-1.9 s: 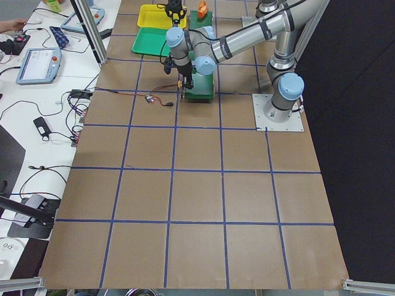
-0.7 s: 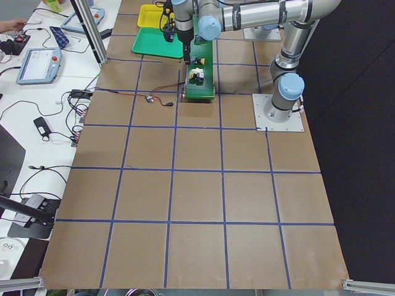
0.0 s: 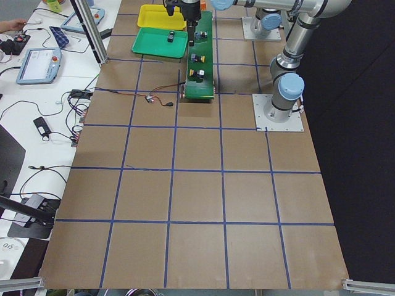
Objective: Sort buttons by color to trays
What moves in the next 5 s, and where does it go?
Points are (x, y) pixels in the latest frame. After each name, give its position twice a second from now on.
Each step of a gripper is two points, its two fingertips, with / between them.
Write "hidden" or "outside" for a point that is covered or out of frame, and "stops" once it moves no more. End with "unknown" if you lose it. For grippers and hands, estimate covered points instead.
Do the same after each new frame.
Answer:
green push button: (201, 35) (201, 34) (200, 32) (197, 31) (184, 34) (172, 37) (168, 42) (168, 48) stops
yellow push button: (197, 59) (197, 57) (197, 55) (198, 53) (198, 51) (198, 50) (198, 48) (198, 47) (198, 45) (198, 43) (198, 40)
yellow push button: (197, 73) (197, 72) (197, 70) (197, 68) (197, 66) (197, 65) (197, 62) (197, 60) (197, 58) (197, 56) (197, 54)
orange cylinder: (203, 6) (211, 8) (216, 9) (213, 9) (210, 8) (208, 8) stops
robot's left gripper: (191, 46)/(192, 34) (189, 39)/(190, 27) (189, 41)/(190, 28) (187, 43)/(188, 31) (187, 45)/(188, 32) (185, 45)/(186, 33) (184, 45)/(184, 32) stops
robot's right gripper: (196, 27)/(186, 23) (200, 33)/(191, 28) (203, 37)/(196, 33) (200, 35)/(197, 33) (188, 32)/(185, 30) (172, 37)/(167, 36) (174, 37)/(162, 34) (178, 27)/(166, 24) (180, 16)/(171, 12) (190, 21)/(184, 14) (195, 25)/(194, 17)

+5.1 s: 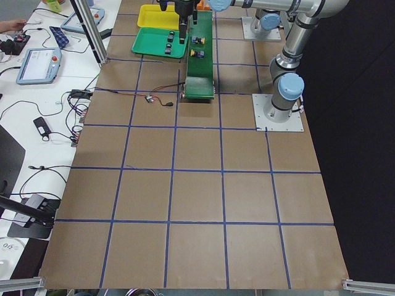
yellow push button: (198, 40) (198, 38) (198, 36) (198, 34) (198, 32) (198, 31) (198, 29) (198, 28) (198, 26) (192, 23) (180, 18)
yellow push button: (197, 54) (197, 51) (197, 49) (197, 47) (197, 45) (197, 43) (197, 42) (197, 40) (197, 38) (198, 36) (198, 35)
robot's right gripper: (195, 26)/(195, 18) (196, 27)/(196, 19) (196, 27)/(196, 19) (195, 27)/(196, 19) (195, 27)/(196, 19) (196, 27)/(196, 20) (196, 28)/(197, 20) (197, 30)/(198, 22) (198, 31)/(199, 24) (197, 29)/(198, 26) (185, 24)/(185, 20)

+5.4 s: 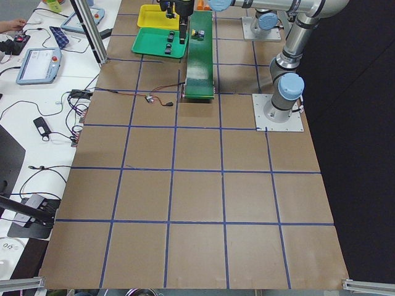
yellow push button: (198, 33) (198, 32) (198, 30) (198, 28) (198, 27) (196, 24) (193, 21) (186, 19) (176, 18) (169, 17) (169, 17)
robot's right gripper: (172, 20)/(172, 16) (166, 19)/(166, 15) (168, 19)/(169, 11) (182, 21)/(183, 13) (193, 28)/(193, 20) (195, 31)/(195, 24) (192, 28)/(192, 25) (179, 19)/(179, 16) (169, 16)/(168, 13) (168, 16)/(167, 11) (171, 9)/(171, 1)

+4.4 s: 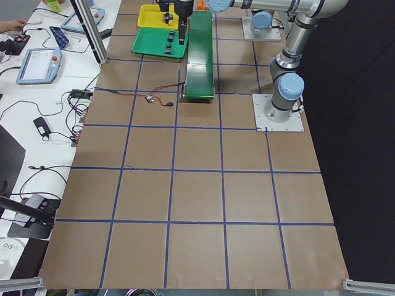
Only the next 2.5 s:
robot's right gripper: (168, 17)/(168, 12) (170, 10)/(170, 3) (179, 4)/outside outside outside outside

